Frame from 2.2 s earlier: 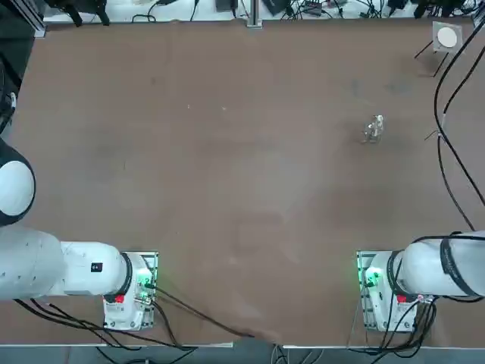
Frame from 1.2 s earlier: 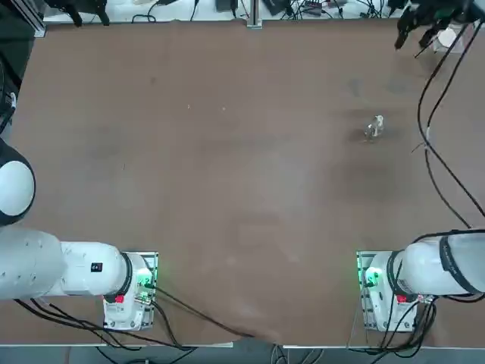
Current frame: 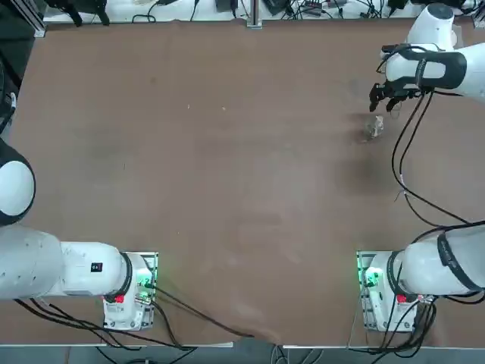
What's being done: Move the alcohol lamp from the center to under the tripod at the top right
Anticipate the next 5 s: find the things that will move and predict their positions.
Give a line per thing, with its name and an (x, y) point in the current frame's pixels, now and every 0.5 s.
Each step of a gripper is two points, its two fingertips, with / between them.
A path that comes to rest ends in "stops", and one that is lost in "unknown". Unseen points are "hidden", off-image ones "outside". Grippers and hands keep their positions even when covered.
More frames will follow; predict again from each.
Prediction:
clear glass alcohol lamp: (374, 128) (374, 128) (374, 128) (374, 128) (378, 122) (397, 101) (420, 82) (429, 76) (424, 72) (422, 77) (422, 78)
right gripper: (371, 111)/(389, 111) (372, 116)/(387, 116) (373, 121)/(386, 121) (374, 122)/(385, 122) (378, 117)/(389, 117) (396, 96)/(407, 96) (419, 76)/(431, 77) (428, 70)/(440, 73) (423, 66)/(435, 69) (422, 70)/(433, 74) (420, 71)/(434, 76)

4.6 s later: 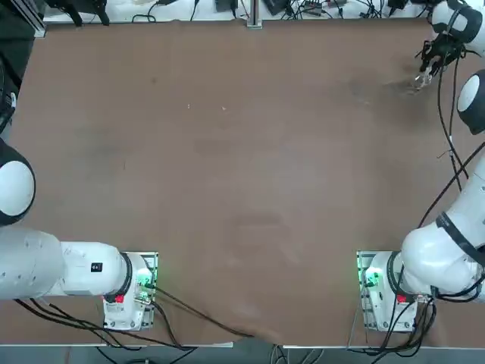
right gripper: (421, 71)/(433, 75) (420, 68)/(436, 73) (422, 62)/(442, 67) (419, 74)/(436, 79) (412, 95)/(422, 98) (415, 93)/(422, 96) (417, 91)/(423, 94) (416, 89)/(422, 92) (416, 87)/(422, 89) (416, 85)/(422, 87) (418, 83)/(423, 85)

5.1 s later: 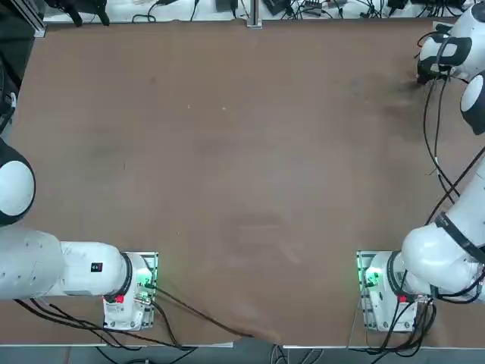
clear glass alcohol lamp: (425, 72) (426, 68) (427, 64) (429, 61) stops
right gripper: (418, 82)/(424, 84) (418, 77)/(424, 79) (419, 73)/(425, 75) (421, 70)/(427, 72) (422, 69)/(428, 72) (419, 68)/(430, 73) (419, 61)/(435, 66) (421, 52)/(442, 57) (422, 43)/(448, 48) (423, 34)/(452, 37) (424, 25)/(453, 26)

